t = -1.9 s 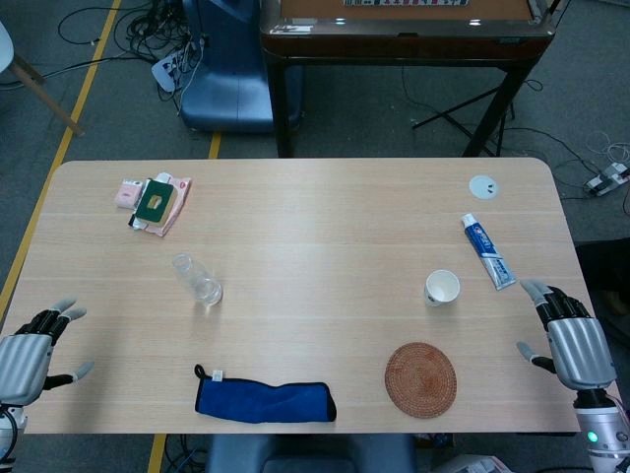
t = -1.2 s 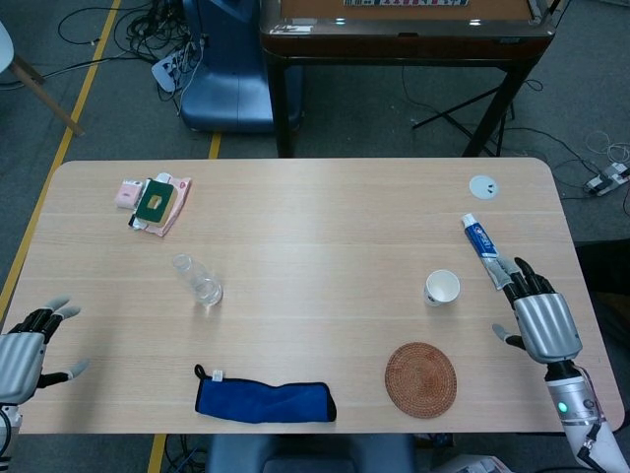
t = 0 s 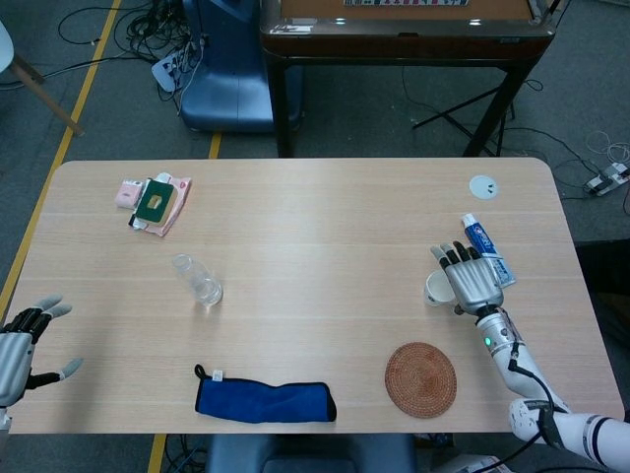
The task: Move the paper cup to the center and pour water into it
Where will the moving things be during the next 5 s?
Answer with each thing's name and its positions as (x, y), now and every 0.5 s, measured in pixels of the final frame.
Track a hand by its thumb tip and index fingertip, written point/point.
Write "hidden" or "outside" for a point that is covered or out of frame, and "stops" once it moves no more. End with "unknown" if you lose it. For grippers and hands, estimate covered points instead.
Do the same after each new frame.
white paper cup: (442, 288) (442, 288) (441, 289) (413, 281) (376, 271) (339, 270) (312, 284) (299, 293) (293, 292) stops
left robot hand: (82, 359)/(72, 307) (81, 358)/(70, 306) (80, 358)/(69, 306) (75, 356)/(64, 305) (70, 355)/(58, 305) (67, 354)/(54, 305) (68, 355)/(55, 306) (69, 357)/(57, 309) (72, 358)/(61, 311) (85, 362)/(77, 314) (98, 364)/(96, 316)
right robot hand: (455, 308)/(431, 247) (444, 309)/(421, 252) (441, 307)/(427, 272) (415, 298)/(399, 263) (380, 288)/(362, 254) (343, 287)/(323, 256) (317, 300)/(294, 270) (304, 308)/(279, 275) (305, 306)/(268, 265) (352, 296)/(319, 248) (418, 294)/(396, 239)

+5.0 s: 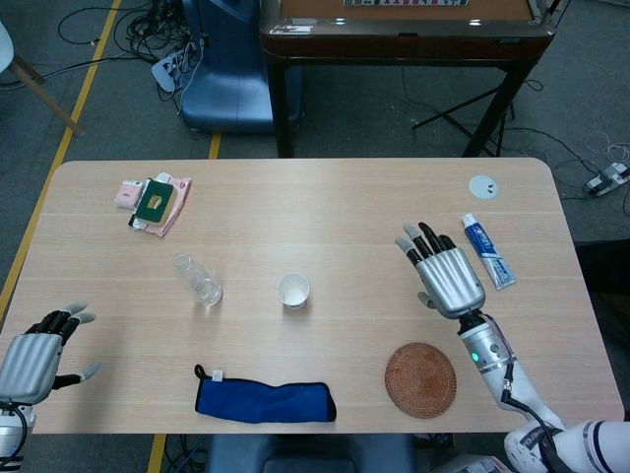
left robot hand: (98, 364)/(96, 316) (107, 359)/(104, 313) (132, 345)/(126, 296) (157, 322)/(146, 271) (179, 310)/(168, 256) (194, 306)/(182, 249) (206, 305)/(192, 251) (213, 303)/(198, 252) (217, 299)/(203, 255) (222, 297)/(206, 261) (225, 297)/(208, 265)
right robot hand: (418, 294)/(396, 239) (489, 327)/(481, 270) (514, 362)/(516, 305) (519, 366)/(524, 309) (523, 366)/(530, 309) (525, 366)/(532, 308) stops

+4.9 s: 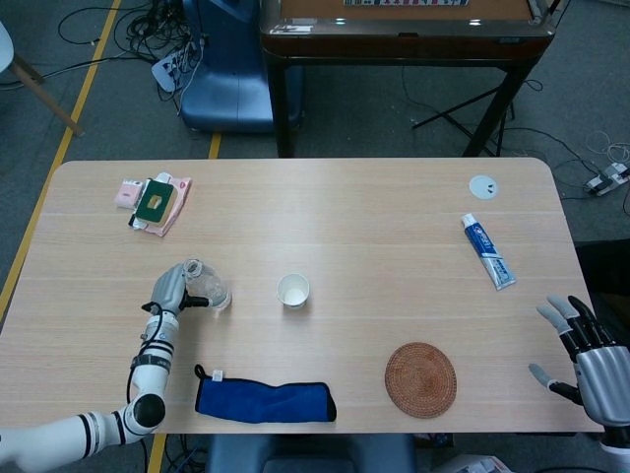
clear plastic water bottle: (209, 286) (209, 282) (211, 279) (211, 279) (209, 279) (208, 281) (212, 282) (220, 282) (227, 282) stops
left robot hand: (224, 298)/(208, 266) (227, 294)/(210, 261) (227, 293)/(213, 259) (219, 294)/(207, 251) (211, 294)/(208, 251) (207, 296)/(210, 254) (209, 295)/(218, 255) (215, 294)/(226, 255) (221, 294)/(234, 256) (225, 293)/(237, 256) (228, 293)/(239, 257)

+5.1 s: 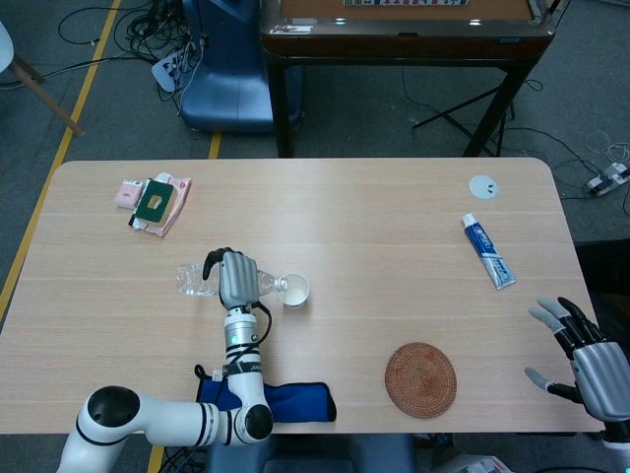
clear plastic water bottle: (230, 282) (228, 281) (226, 281) (225, 282) (224, 283) (233, 283) (245, 277) (236, 273) (222, 269) (208, 271) (200, 272)
left robot hand: (228, 293)/(239, 257) (227, 292)/(237, 256) (226, 292)/(236, 256) (225, 293)/(235, 257) (224, 293)/(233, 258) (232, 294)/(240, 257) (241, 291)/(250, 250) (237, 288)/(235, 248) (235, 283)/(219, 244) (225, 282)/(203, 249) (219, 280)/(198, 251)

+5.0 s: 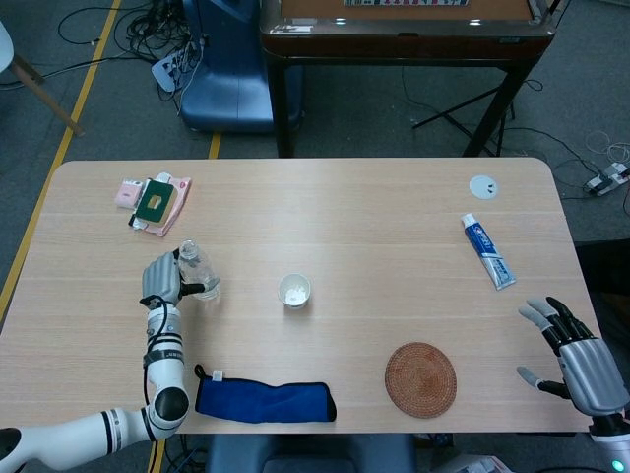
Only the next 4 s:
left robot hand: (219, 280)/(198, 251) (218, 280)/(198, 252) (219, 282)/(199, 254) (219, 286)/(198, 252) (220, 289)/(198, 247) (214, 291)/(192, 246) (195, 300)/(173, 244) (155, 320)/(138, 259) (127, 346)/(114, 296)

